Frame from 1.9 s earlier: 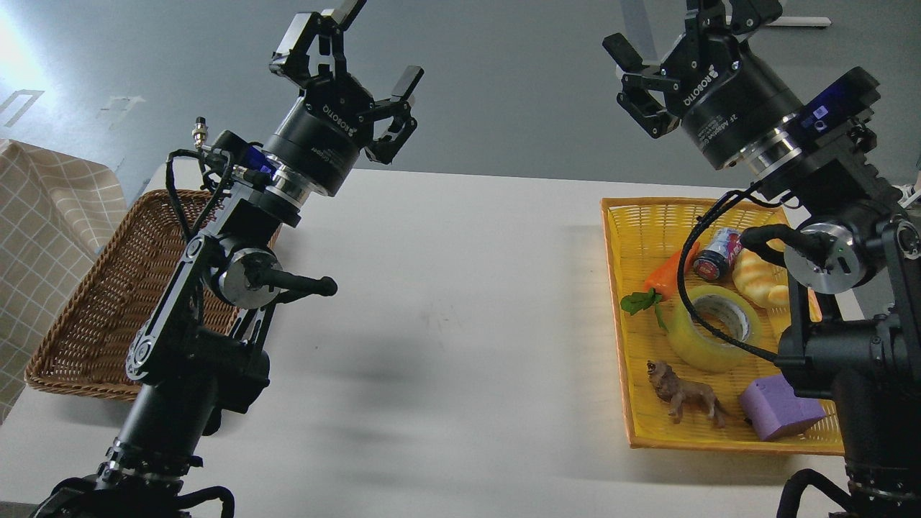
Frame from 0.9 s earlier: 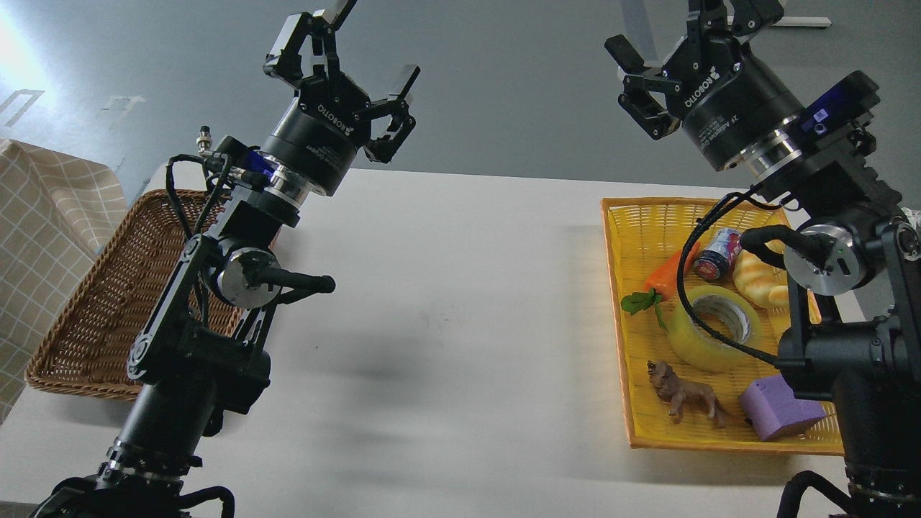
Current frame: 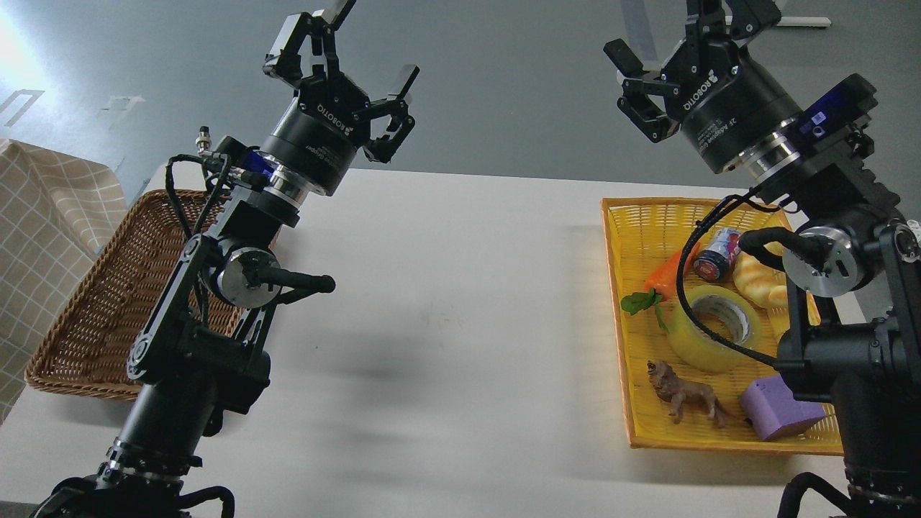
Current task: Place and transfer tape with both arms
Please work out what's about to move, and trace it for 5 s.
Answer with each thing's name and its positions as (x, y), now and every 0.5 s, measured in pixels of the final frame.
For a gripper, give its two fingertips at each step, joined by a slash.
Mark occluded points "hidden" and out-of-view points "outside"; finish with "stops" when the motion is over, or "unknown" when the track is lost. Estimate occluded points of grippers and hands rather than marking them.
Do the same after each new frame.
robot's right gripper: outside/(613, 37) outside/(609, 44) outside/(608, 46) outside/(608, 52) outside/(593, 52) (651, 9)/(644, 72) (733, 126)/(771, 153) (796, 148)/(837, 175) (806, 195)/(871, 204) (761, 253)/(821, 265) (718, 299)/(774, 307)

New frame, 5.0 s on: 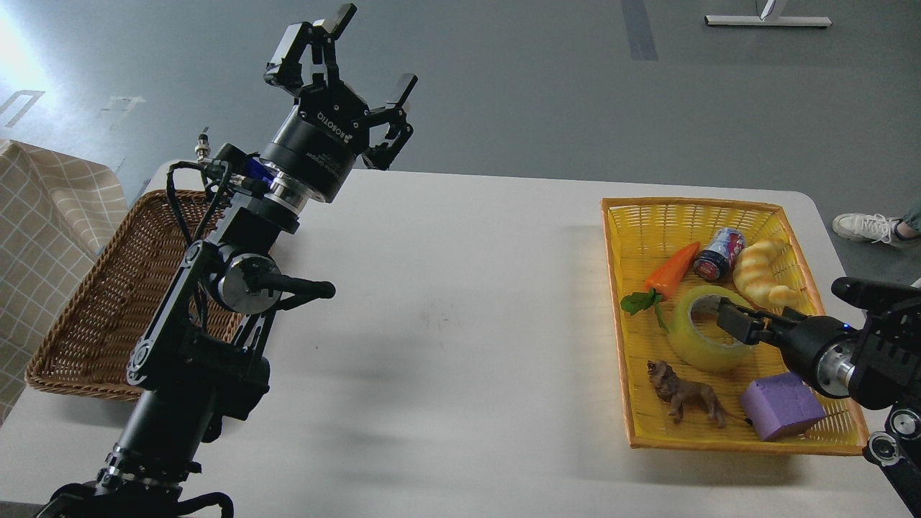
yellow tape roll: (712, 327) (712, 327) (712, 327) (712, 327) (702, 322) (745, 239) (625, 126) (543, 195) (462, 266) (435, 305) (435, 316)
robot's left gripper: (348, 8)/(406, 72) (347, 14)/(405, 77) (343, 17)/(401, 79) (347, 19)/(404, 81) (342, 17)/(400, 78) (340, 17)/(398, 78) (334, 13)/(394, 75) (322, 9)/(383, 71) (278, 1)/(345, 60) stops
robot's right gripper: (720, 302)/(777, 311) (719, 314)/(773, 327) (725, 313)/(758, 321) (732, 320)/(754, 325) (734, 321)/(734, 321) (777, 232)/(777, 232) (660, 120)/(660, 120) (491, 175)/(491, 175) (461, 266)/(461, 266) (452, 288)/(452, 288) (452, 295)/(452, 295)

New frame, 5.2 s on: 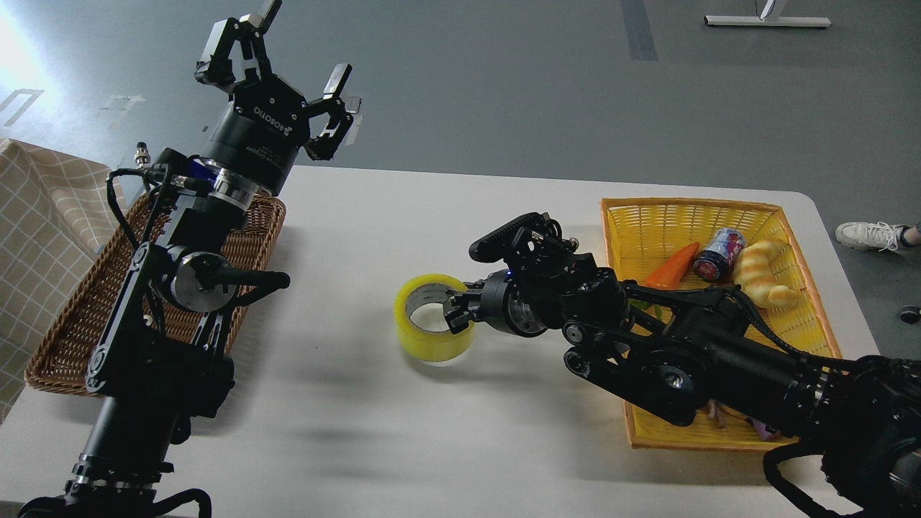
yellow tape roll: (435, 318) (439, 337) stops
robot's left gripper: (273, 2)/(340, 62) (273, 1)/(339, 61) (271, 3)/(337, 63) (271, 4)/(336, 64) (284, 8)/(347, 68) (310, 14)/(371, 75) (326, 18)/(387, 78) (318, 16)/(381, 75) (321, 17)/(384, 77) (392, 65)/(374, 105) (433, 179)/(387, 170)
robot's right gripper: (454, 297)/(454, 297) (458, 315)/(458, 315) (443, 315)/(472, 300) (406, 238)/(460, 220) (525, 89)/(575, 108) outside/(646, 51) outside/(668, 38) outside/(669, 49) outside/(667, 48) outside/(669, 53) outside/(673, 22)

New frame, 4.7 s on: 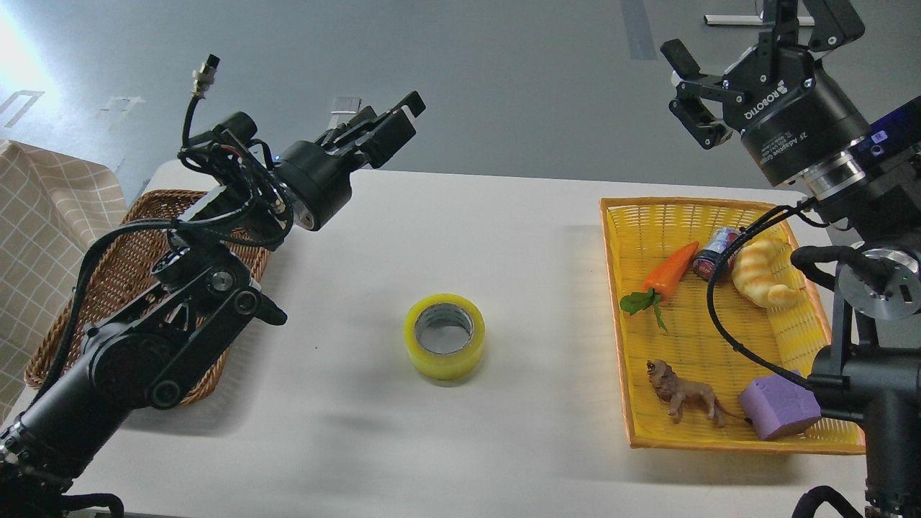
yellow tape roll: (445, 337) (445, 337) (445, 337) (445, 337) (445, 337) (445, 337) (445, 337) (444, 336) (439, 334) (434, 338) (423, 335)
robot's left gripper: (418, 100)/(377, 112) (419, 213)/(372, 199) (430, 249)/(381, 240) (428, 284)/(381, 273) (435, 301)/(389, 288) (437, 298)/(391, 284) (433, 314)/(387, 300) (431, 319)/(385, 304) (414, 323)/(412, 322) (409, 323)/(409, 323) (399, 316)/(399, 316)
robot's right gripper: outside/(672, 35) outside/(674, 20) outside/(670, 26) outside/(671, 31) outside/(678, 36) outside/(678, 47) outside/(677, 53) outside/(678, 58) outside/(677, 66) (741, 6)/(675, 79) (737, 13)/(673, 85)

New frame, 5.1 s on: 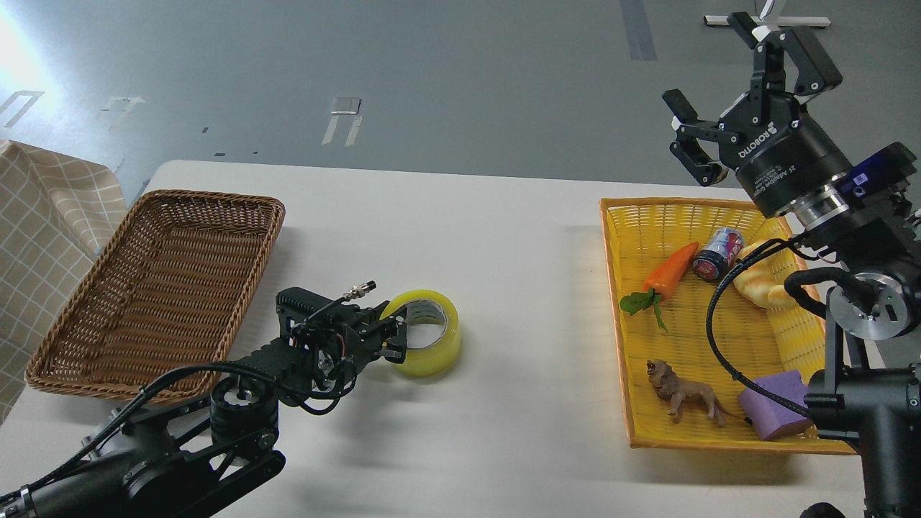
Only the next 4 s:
yellow tape roll: (420, 334) (344, 272) (268, 210) (182, 192) (167, 246) (155, 265) (148, 286) stops
robot's left gripper: (395, 311)/(395, 311) (386, 238)/(386, 238) (272, 167)/(272, 167) (152, 169)/(152, 169) (133, 226)/(133, 226) (119, 256)/(119, 256) (138, 266)/(88, 261) (157, 246)/(100, 245) (191, 101)/(171, 136)
robot's right gripper: (736, 16)/(673, 87) (732, 25)/(670, 95) (722, 30)/(662, 100) (709, 38)/(653, 107) (702, 51)/(648, 118) (702, 58)/(648, 125) (701, 67)/(648, 133) stops

